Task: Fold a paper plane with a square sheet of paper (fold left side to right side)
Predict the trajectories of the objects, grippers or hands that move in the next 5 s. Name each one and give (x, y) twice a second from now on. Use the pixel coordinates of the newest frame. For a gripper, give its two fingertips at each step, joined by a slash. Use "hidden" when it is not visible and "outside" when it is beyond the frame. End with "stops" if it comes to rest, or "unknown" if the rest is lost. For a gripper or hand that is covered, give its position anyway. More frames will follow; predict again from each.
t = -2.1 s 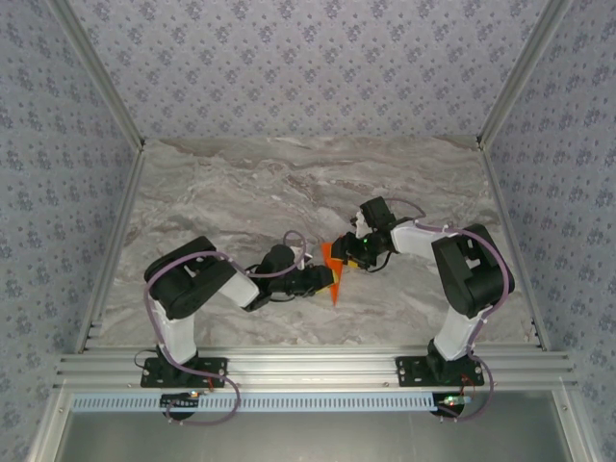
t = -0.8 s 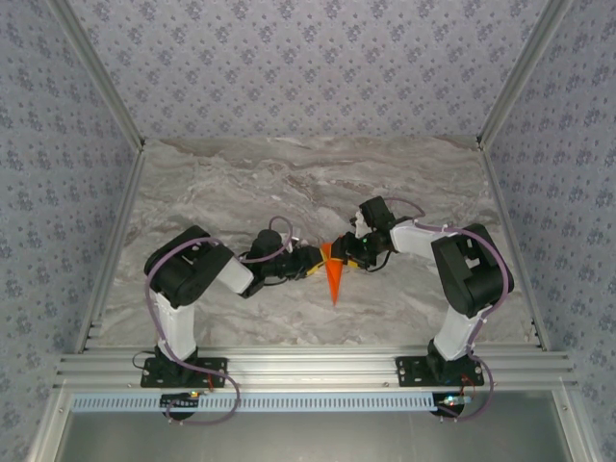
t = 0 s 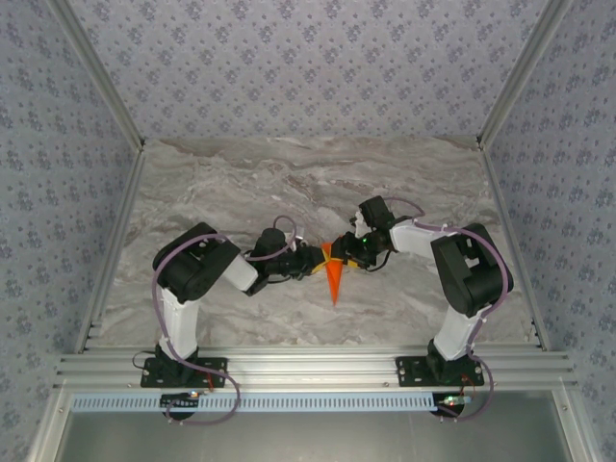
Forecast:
robot's right gripper: (331, 259)/(343, 264) (331, 259)/(343, 264) (330, 258)/(343, 263) (341, 243)/(357, 249) (347, 247)/(358, 252) (340, 251)/(345, 253) (335, 251)/(339, 254) (334, 248)/(344, 253) stops

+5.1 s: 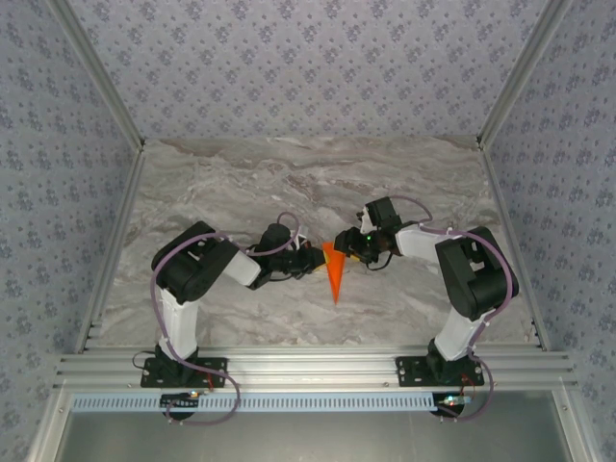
robot's left gripper: (328, 260)/(328, 260) (328, 260)/(328, 260) (326, 259)/(326, 259) (326, 259)/(326, 259) (326, 260)/(326, 260) (327, 260)/(327, 260) (327, 260)/(327, 260) (327, 260)/(327, 260) (327, 260)/(327, 260) (322, 257)/(327, 254) (338, 268)/(342, 267)

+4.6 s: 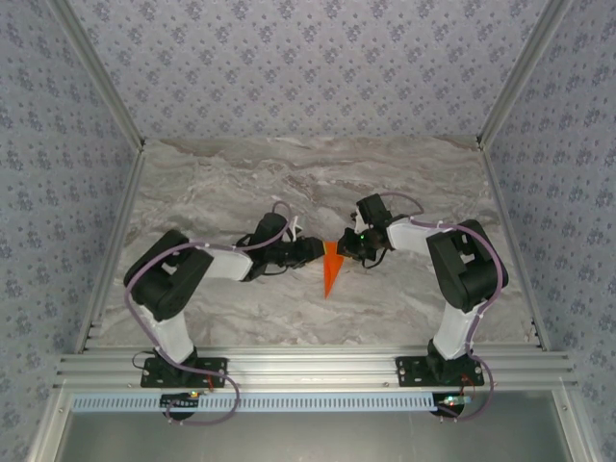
robot's left gripper: (321, 255)/(326, 251) (340, 269)/(345, 268) (338, 275)/(343, 274) (333, 281)/(338, 280) (331, 282)/(337, 281) (330, 283)/(332, 283) stops
robot's right gripper: (338, 254)/(340, 255) (338, 254)/(340, 255) (338, 254)/(340, 255) (338, 254)/(340, 255) (338, 254)/(340, 255) (339, 252)/(339, 252) (340, 261)/(340, 261) (332, 265)/(332, 265) (331, 264)/(331, 264) (333, 257)/(333, 257) (337, 246)/(337, 246)

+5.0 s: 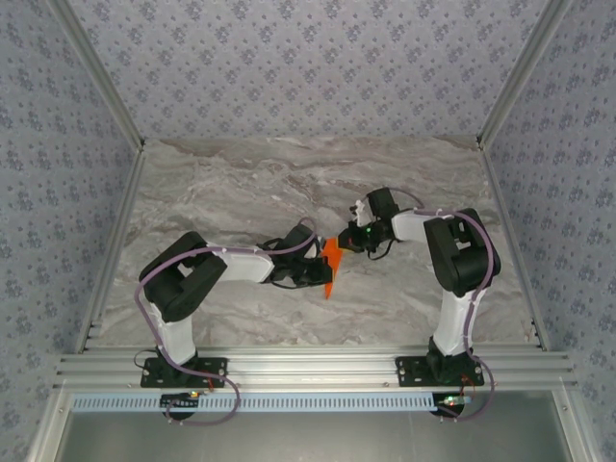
robot's left gripper: (330, 281)/(330, 281) (330, 280)/(330, 280) (330, 280)/(330, 280) (330, 281)/(330, 280) (335, 277)/(337, 276) (336, 284)/(338, 283) (332, 284)/(335, 284) (331, 285)/(334, 285) (330, 288)/(333, 287) (330, 289)/(332, 289) (326, 298)/(329, 297)
robot's right gripper: (337, 246)/(337, 246) (344, 231)/(344, 231) (347, 235)/(347, 235) (332, 256)/(332, 256) stops

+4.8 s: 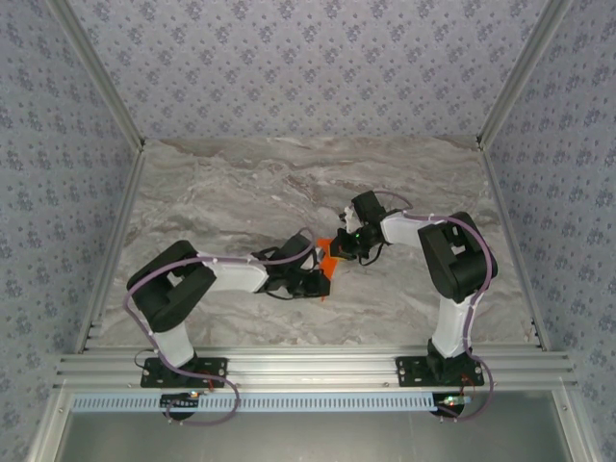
robot's left gripper: (326, 294)/(329, 293) (323, 303)/(325, 303) (320, 298)/(322, 298) (329, 284)/(332, 284) (328, 288)/(329, 288) (329, 289)/(329, 289) (329, 289)/(329, 289) (329, 288)/(329, 288) (329, 288)/(329, 288) (325, 296)/(327, 296) (317, 311)/(319, 312)
robot's right gripper: (330, 257)/(330, 257) (330, 257)/(330, 257) (330, 257)/(330, 257) (330, 257)/(330, 257) (329, 257)/(329, 257) (327, 269)/(327, 269) (326, 268)/(326, 268) (333, 248)/(333, 248) (338, 237)/(338, 237) (338, 237)/(338, 237) (338, 230)/(338, 230)

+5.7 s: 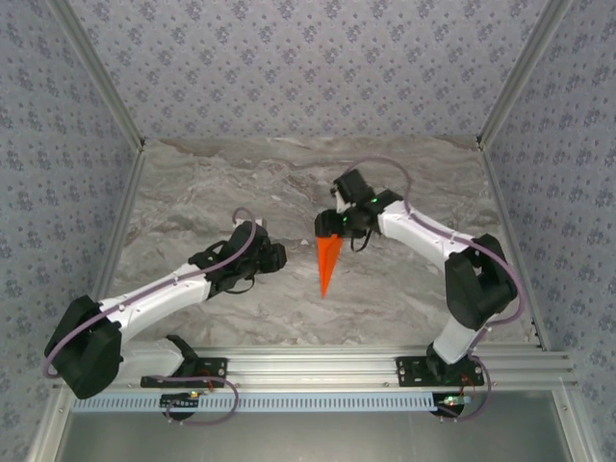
orange folded paper: (327, 260) (327, 259) (324, 247) (337, 262) (343, 269) (343, 269) (344, 254) (346, 218) (344, 205) (341, 207) (341, 211)
robot's left gripper: (265, 256)/(281, 254) (257, 254)/(275, 251) (253, 256)/(271, 253) (247, 254)/(268, 250) (244, 249)/(269, 246) (243, 249)/(268, 245) (240, 248)/(265, 244) (231, 243)/(259, 239) (217, 240)/(253, 236) (215, 241)/(250, 236) (207, 244)/(244, 237)
robot's right gripper: (321, 230)/(340, 231) (329, 257)/(340, 257) (329, 246)/(329, 246) (352, 263)/(365, 265) (342, 277)/(359, 277) (340, 282)/(354, 282) (337, 287)/(346, 287) (346, 260)/(346, 260) (343, 218)/(343, 218) (342, 221)/(342, 221) (339, 229)/(339, 229)

